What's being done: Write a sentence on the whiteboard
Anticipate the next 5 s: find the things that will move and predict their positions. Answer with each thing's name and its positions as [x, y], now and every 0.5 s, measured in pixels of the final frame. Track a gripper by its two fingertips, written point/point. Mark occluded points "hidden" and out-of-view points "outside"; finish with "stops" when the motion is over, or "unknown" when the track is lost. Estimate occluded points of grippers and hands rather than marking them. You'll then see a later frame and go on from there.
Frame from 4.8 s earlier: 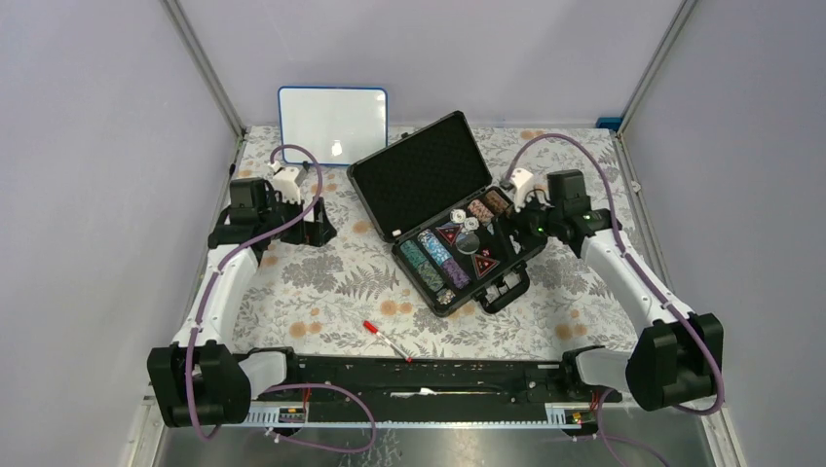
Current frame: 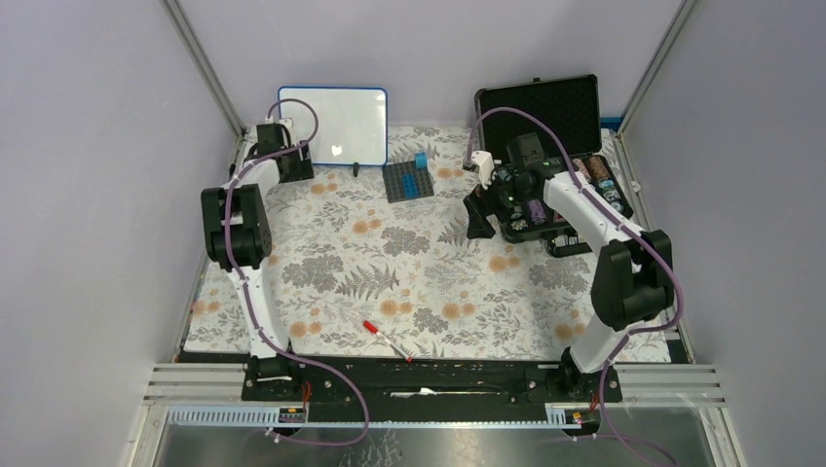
blue-framed whiteboard: [333, 125] [333, 125] [332, 126] [337, 155] [353, 179] [366, 189] [369, 190] [369, 190] [369, 190] [368, 190] [374, 200]
robot's left gripper: [289, 177]/[310, 174] [300, 170]/[315, 168] [308, 173]/[312, 173] [311, 208]/[315, 208] [330, 234]/[334, 234] [341, 245]/[356, 244] [340, 241]/[372, 243] [281, 207]/[311, 203] [277, 209]/[305, 203] [276, 209]/[304, 200] [279, 211]/[307, 207]
robot's right gripper: [468, 236]/[483, 214] [468, 236]/[483, 214] [467, 237]/[483, 215] [465, 238]/[483, 219] [463, 240]/[483, 222] [456, 244]/[476, 226] [432, 246]/[453, 227] [401, 231]/[422, 215] [397, 232]/[412, 221] [397, 232]/[408, 226] [406, 234]/[411, 231]

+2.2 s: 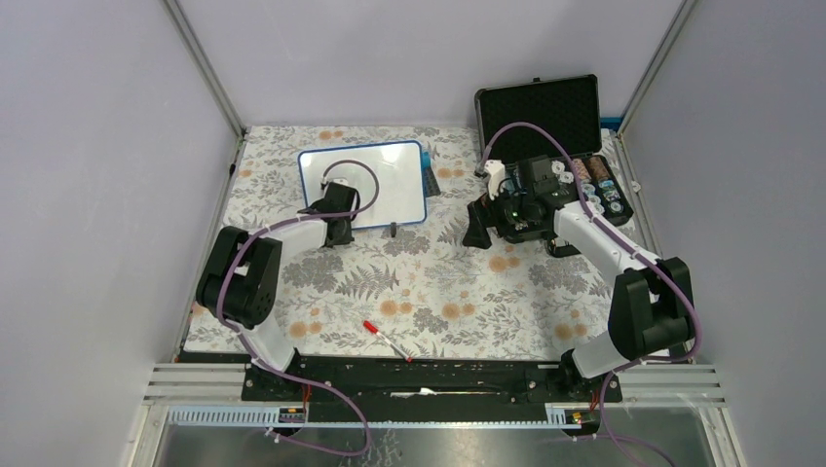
blue-framed whiteboard: [363, 187] [369, 190] [369, 190] [369, 190] [369, 190] [369, 192] [378, 206] [397, 227] [407, 239] stops
robot's left gripper: [337, 239]/[341, 239] [346, 251]/[365, 252] [318, 225]/[351, 223] [280, 210]/[308, 204] [277, 209]/[305, 201] [276, 209]/[304, 200] [283, 207]/[311, 209] [306, 205]/[330, 216] [322, 208]/[346, 223] [341, 207]/[359, 241] [377, 308]/[369, 331]
robot's right gripper: [463, 243]/[482, 225] [447, 243]/[469, 224] [419, 243]/[440, 225] [397, 229]/[415, 215] [398, 234]/[413, 224] [400, 230]/[406, 227] [417, 241]/[422, 238] [438, 257]/[443, 254] [453, 275]/[458, 271] [444, 283]/[466, 261] [464, 265]/[483, 248]

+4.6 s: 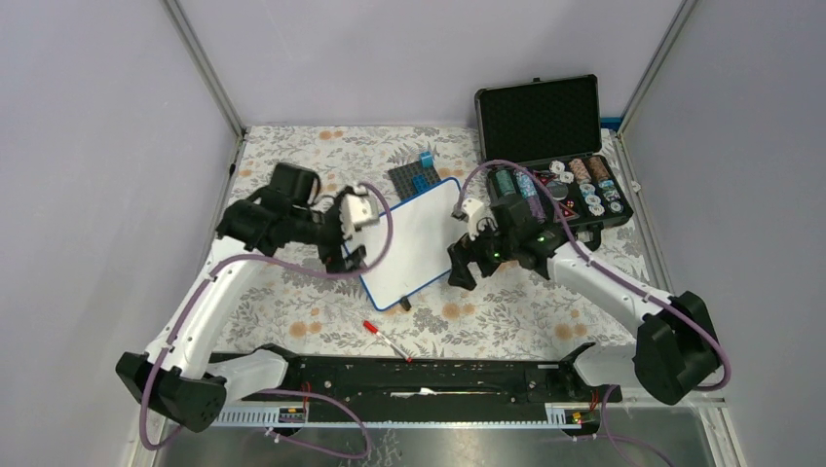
white marker pen: [387, 341] [387, 341] [387, 341] [406, 326] [430, 308] [432, 278] [436, 275] [436, 275] [437, 268] [437, 256] [439, 255]
red marker cap: [370, 326] hidden hidden hidden hidden [412, 284] hidden [416, 281] [416, 274] [418, 261] [419, 260]
robot's left gripper: [361, 230]/[368, 269] [380, 316]/[373, 332] [384, 328]/[378, 338] [383, 334]/[381, 338] [419, 309]/[419, 310] [430, 281]/[430, 282] [433, 279]/[433, 280] [435, 279]/[435, 280] [423, 252]/[429, 283] [405, 243]/[409, 268] [402, 243]/[408, 274]
robot's right gripper: [449, 281]/[470, 259] [465, 263]/[484, 248] [466, 257]/[485, 246] [466, 252]/[485, 243] [464, 251]/[475, 244] [458, 268]/[461, 265] [452, 277]/[456, 274] [451, 275]/[453, 273] [452, 264]/[452, 263] [455, 253]/[455, 252] [453, 256]/[454, 255]

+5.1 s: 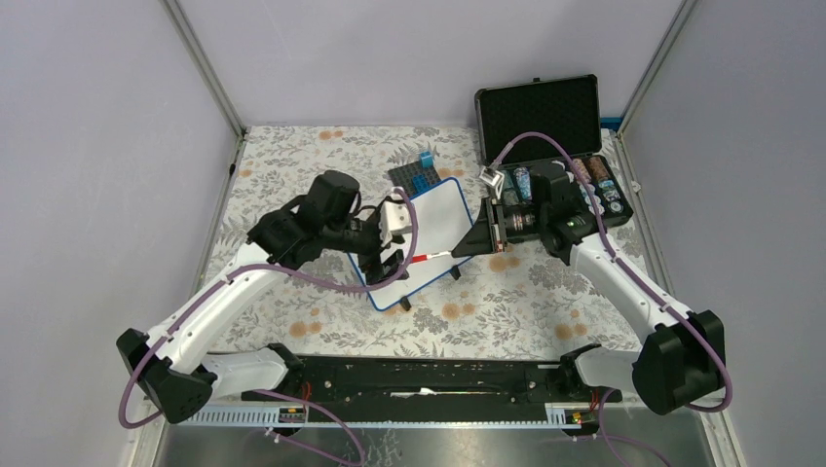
robot's left gripper: [404, 243]/[409, 275] [412, 256]/[414, 266] [418, 275]/[418, 279] [420, 276]/[420, 279] [424, 275]/[424, 277] stops

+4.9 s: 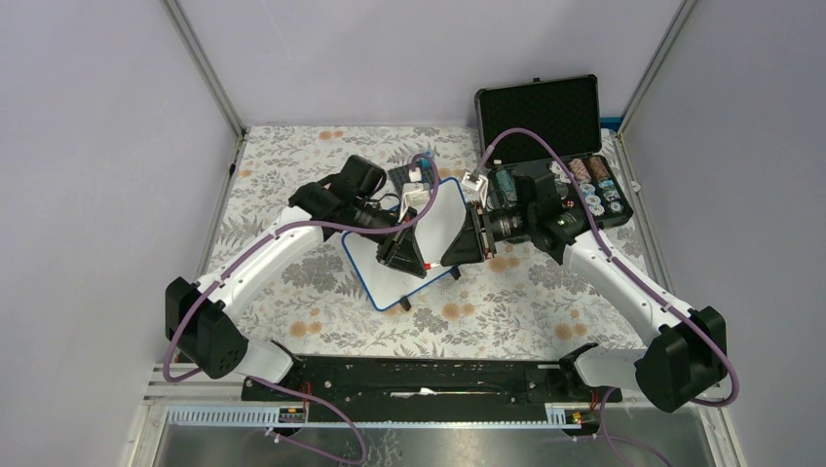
white marker pen: [448, 263] [448, 263] [459, 241] [467, 229] [462, 238] [449, 249] [447, 249] [444, 249] [427, 233] [431, 231] [436, 230]
red marker cap: [423, 266] [423, 266] [409, 263] [356, 241] [283, 227] [287, 264] [300, 268] stops
robot's left gripper: [427, 271]/[427, 273] [426, 271]/[426, 273] [414, 276]/[414, 278] [361, 227]/[363, 229] [281, 235]/[283, 235] [290, 265]/[292, 265] [299, 267]/[306, 268] [295, 245]/[308, 247] [331, 233]/[337, 240] [362, 231]/[366, 236] [384, 239]/[385, 240]
robot's right gripper: [440, 262]/[441, 260] [441, 260]/[442, 259] [462, 233]/[462, 232] [470, 228]/[471, 227] [465, 234]/[466, 232] [446, 246]/[447, 244] [445, 247]/[446, 245] [444, 248]/[445, 246] [424, 233]/[425, 230] [422, 229]/[423, 226] [435, 229]/[436, 226]

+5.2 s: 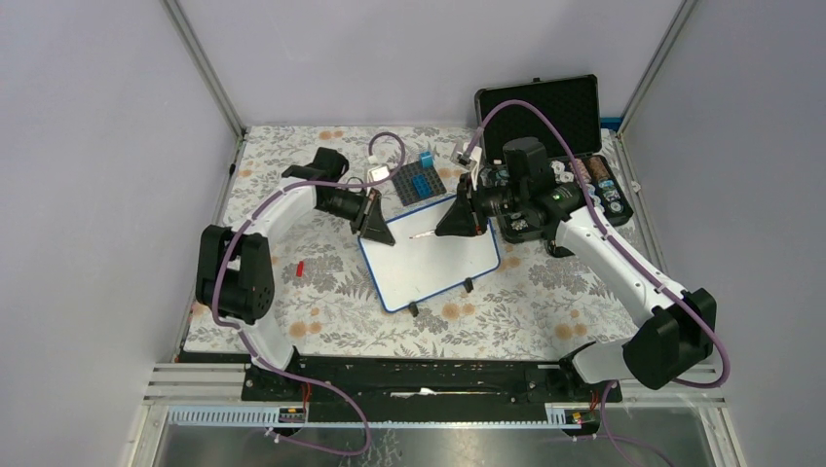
blue-framed whiteboard: [429, 252] [440, 262] stops
white marker pen: [436, 231] [432, 239] [420, 248] [419, 241] [414, 245] [417, 257] [414, 254] [413, 253] [411, 252] stops
robot's left gripper: [395, 242]/[396, 242] [399, 242]/[403, 248] [376, 233]/[381, 240] [380, 238]/[382, 240] [383, 247]/[383, 247] stops
robot's right gripper: [436, 231]/[436, 228] [438, 237]/[439, 234] [414, 252]/[415, 249] [418, 240]/[419, 236] [413, 247]/[415, 243] [416, 259]/[417, 255] [412, 256]/[413, 252] [408, 254]/[409, 250] [407, 254]/[408, 250] [404, 250]/[405, 246] [403, 248]/[405, 244]

